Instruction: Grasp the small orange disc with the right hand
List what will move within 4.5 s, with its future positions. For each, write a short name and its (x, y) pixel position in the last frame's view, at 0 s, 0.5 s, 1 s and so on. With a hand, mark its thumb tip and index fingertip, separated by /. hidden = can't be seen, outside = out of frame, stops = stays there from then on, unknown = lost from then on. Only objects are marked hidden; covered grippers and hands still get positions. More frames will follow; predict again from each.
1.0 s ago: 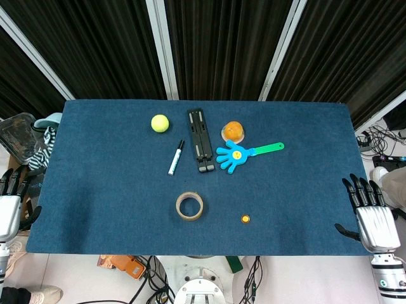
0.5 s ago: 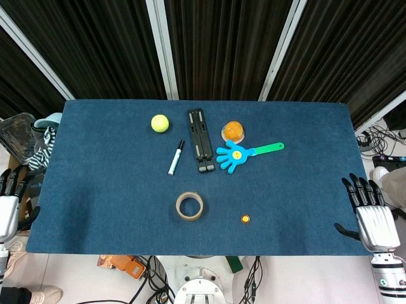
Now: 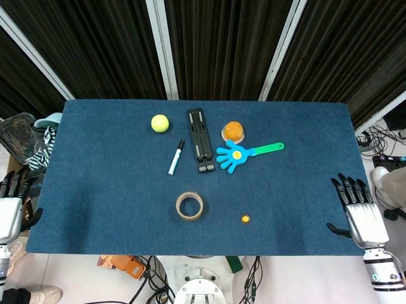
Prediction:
small orange disc: (246, 219) (246, 219) (246, 219) (246, 219) (246, 219) (246, 219) (246, 219) (245, 213) (237, 181) (228, 150)
right robot hand: (327, 224)/(332, 179) (275, 216)/(262, 180) (251, 231)/(235, 204) (252, 234)/(239, 210) (250, 230)/(240, 211) (248, 227)/(241, 214) (247, 225)/(242, 214) (245, 219)/(242, 209) (236, 188)/(233, 177) (226, 157)/(225, 145)

